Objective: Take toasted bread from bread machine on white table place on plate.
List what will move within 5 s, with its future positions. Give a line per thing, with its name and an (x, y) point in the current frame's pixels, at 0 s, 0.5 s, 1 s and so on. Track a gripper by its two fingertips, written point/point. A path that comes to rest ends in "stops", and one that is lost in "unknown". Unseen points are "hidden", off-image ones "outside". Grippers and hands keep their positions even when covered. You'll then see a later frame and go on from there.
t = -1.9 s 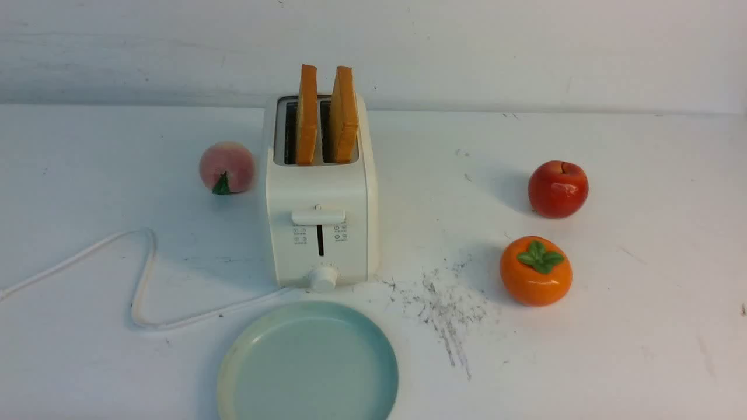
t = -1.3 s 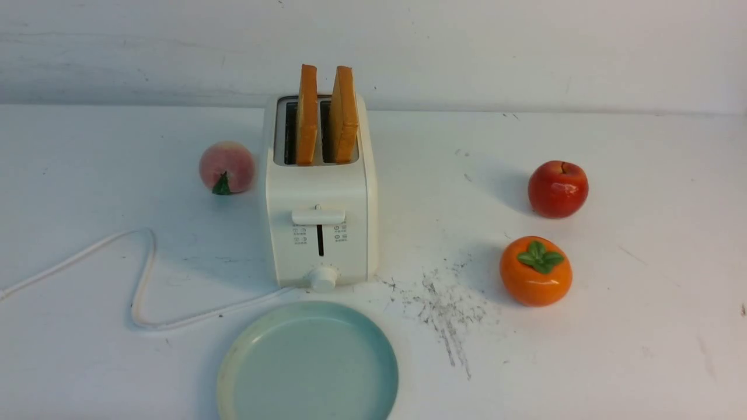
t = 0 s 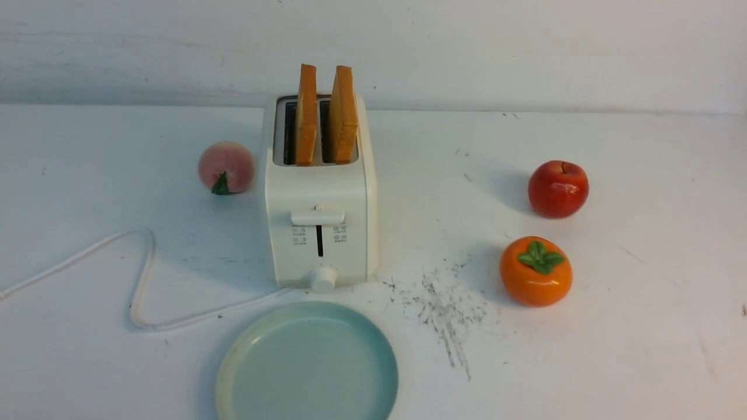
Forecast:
toasted bread slice: (307, 116) (307, 116) (307, 116) (307, 116) (289, 98) (245, 54) (280, 238) (319, 345) (326, 361) (313, 368) (314, 375)
robot's left gripper: outside (25, 181)/(25, 181) (234, 120)/(234, 120) (292, 84)/(317, 80) (293, 130)/(323, 130) (232, 40)/(243, 41) (227, 201)/(237, 202) (294, 350)/(302, 353) (288, 361)/(298, 364) (252, 309)/(284, 318) (165, 264)/(165, 264)
robot's right gripper: outside outside outside outside outside outside outside outside outside (694, 235)/(705, 235) (493, 175)/(506, 174)

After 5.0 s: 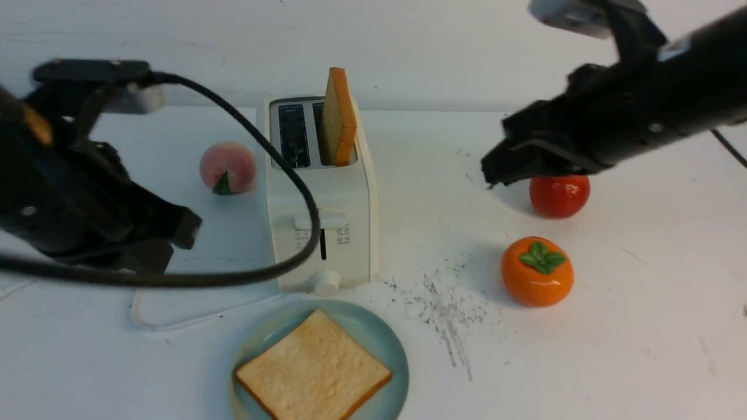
toasted bread slice: (338, 117) (338, 117) (343, 118) (337, 219) (317, 307) (300, 345) (306, 352) (322, 357) (328, 359) stops
robot's left gripper: (165, 264)/(165, 264) outside outside outside outside outside outside outside outside outside (34, 333)/(34, 333)
robot's right gripper: (493, 175)/(506, 174) (353, 93)/(396, 94) (344, 117)/(354, 119) (387, 73)/(393, 72) (336, 301)/(342, 300) (313, 313)/(320, 312) (338, 352)/(361, 340) (433, 272)/(447, 261) (720, 57)/(721, 57) outside outside

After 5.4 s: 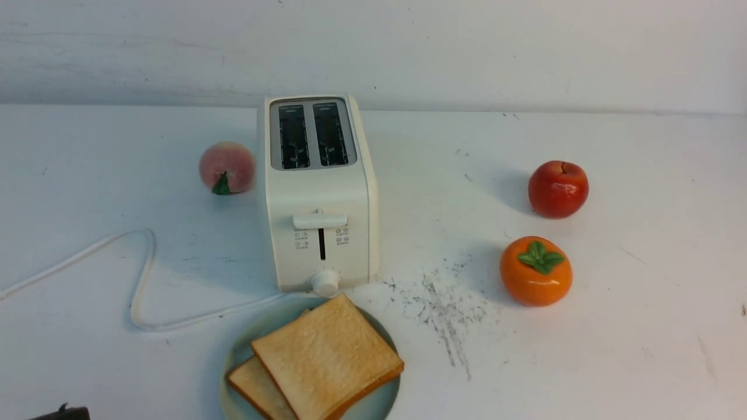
robot's left gripper: outside (24, 381)/(24, 381) outside outside outside outside stops

